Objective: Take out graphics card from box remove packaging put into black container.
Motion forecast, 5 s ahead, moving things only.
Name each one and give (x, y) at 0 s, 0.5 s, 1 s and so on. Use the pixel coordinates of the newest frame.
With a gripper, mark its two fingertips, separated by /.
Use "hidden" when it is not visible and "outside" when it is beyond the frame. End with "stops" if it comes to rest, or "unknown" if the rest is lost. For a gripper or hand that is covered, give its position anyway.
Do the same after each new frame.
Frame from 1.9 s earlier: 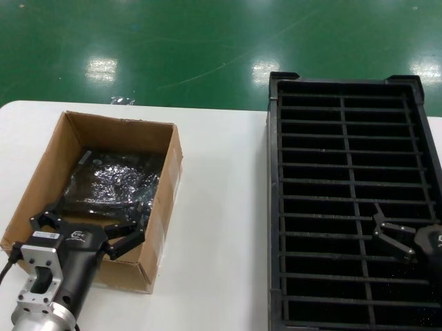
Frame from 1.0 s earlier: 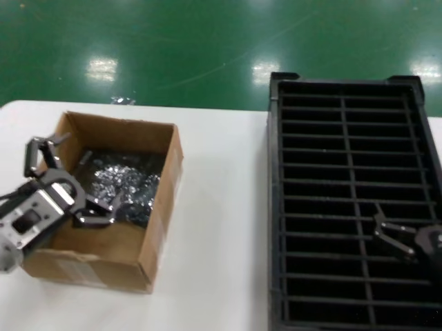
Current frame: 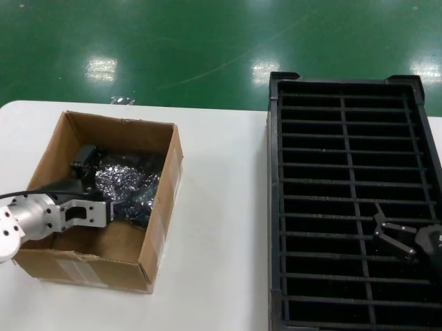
translucent anti-static bag: (114, 185) (115, 185) (116, 184) (116, 185) (121, 185) (142, 177) (162, 168) (173, 164) stops
graphics card with silver bracket: (116, 187) (116, 187) (116, 187) (116, 188) (121, 190) (139, 181) (157, 172) (167, 167) stops
robot's left gripper: (105, 149)/(108, 202) (106, 152)/(108, 191) (108, 171)/(109, 188) (109, 178)/(110, 183) (96, 152)/(96, 156) (81, 101)/(81, 105) (138, 124)/(138, 128) (158, 140)/(157, 143) stops
robot's right gripper: (379, 204)/outside (379, 204)/outside (379, 204)/outside (379, 204)/outside (379, 204)/outside (379, 204)/outside (379, 204)/outside (373, 198)/outside (317, 194)/(383, 171) (256, 197)/(305, 166) (227, 183)/(248, 167)

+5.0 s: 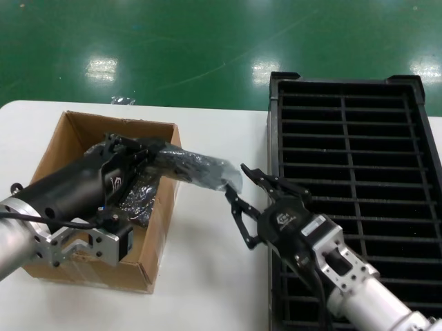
robot's right gripper: (227, 183)/(248, 167) (234, 173)/(240, 168) (257, 179)/(260, 177) (244, 186)/(247, 183) (236, 204)/(262, 179) (236, 207)/(253, 190) (229, 202)/(235, 195) (229, 184)/(231, 181) (210, 181)/(212, 178) (198, 185)/(200, 182) (189, 191)/(193, 186)

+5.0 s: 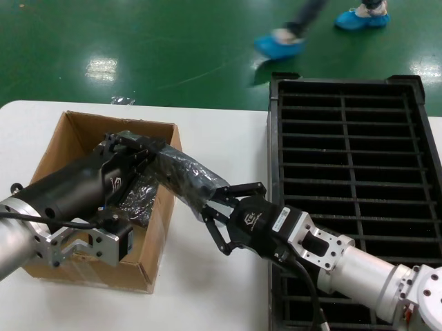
translucent anti-static bag: (170, 170) (169, 166) (168, 162) (166, 160) (167, 162) (174, 163) (179, 155) (181, 148) stops
graphics card with silver bracket: (164, 168) (163, 166) (162, 164) (161, 163) (168, 166) (200, 177) (274, 179) (330, 174) (326, 177) (312, 207) (322, 243)
robot's right gripper: (189, 191)/(193, 186) (185, 191)/(194, 177) (179, 176)/(189, 163) (185, 173)/(191, 166) (193, 178)/(199, 170) (228, 191)/(234, 183) (303, 208)/(309, 199) (374, 190)/(381, 182) (373, 188)/(381, 180) (329, 217)/(333, 207) (342, 253)/(342, 242)

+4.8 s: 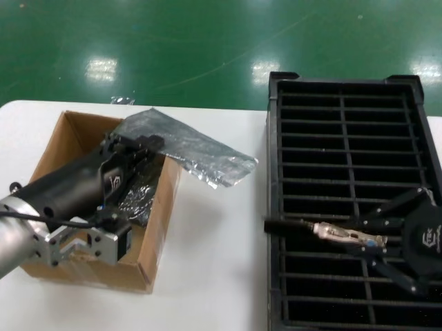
translucent anti-static bag: (181, 147) (181, 147) (182, 146) (182, 146) (182, 146) (182, 146) (182, 146) (182, 146) (182, 146) (192, 142) (229, 146)
graphics card with silver bracket: (319, 234) (325, 258) (331, 282) (341, 283) (348, 280) (351, 277) (345, 281) (334, 281) (328, 284) (325, 288) (325, 288)
robot's left gripper: (158, 140)/(157, 143) (158, 140)/(157, 143) (158, 140)/(157, 143) (158, 140)/(157, 143) (158, 140)/(157, 143) (158, 140)/(157, 143) (158, 140)/(157, 143) (158, 140)/(157, 143) (158, 140)/(157, 143) (160, 138)/(160, 142) (194, 141)/(196, 145)
robot's right gripper: (336, 237)/(337, 226) (348, 252)/(348, 241) (356, 275)/(354, 264) (366, 273)/(364, 262) (366, 270)/(364, 260) (370, 266)/(367, 256) (357, 270)/(354, 261) (341, 272)/(337, 257) (344, 278)/(333, 242) (357, 289)/(339, 226) (364, 297)/(341, 216)

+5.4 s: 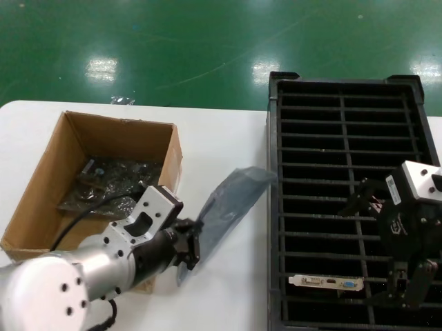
translucent anti-static bag: (218, 221) (216, 213) (211, 219) (213, 228) (213, 231) (213, 234) stops
robot's left gripper: (198, 220)/(201, 222) (205, 206)/(209, 209) (205, 159)/(220, 169) (148, 59)/(166, 107) (172, 76)/(194, 140) (186, 101)/(225, 169) (172, 119)/(227, 177) (129, 142)/(198, 181) (74, 183)/(148, 196) (62, 194)/(136, 202) (62, 194)/(136, 202)
robot's right gripper: (366, 298)/(341, 214) (366, 298)/(341, 213) (366, 298)/(341, 213) (366, 298)/(341, 213) (305, 285)/(293, 200) (242, 250)/(255, 168) (231, 205)/(272, 135) (275, 176)/(337, 133) (355, 192)/(428, 178) (374, 202)/outside (374, 202)/outside

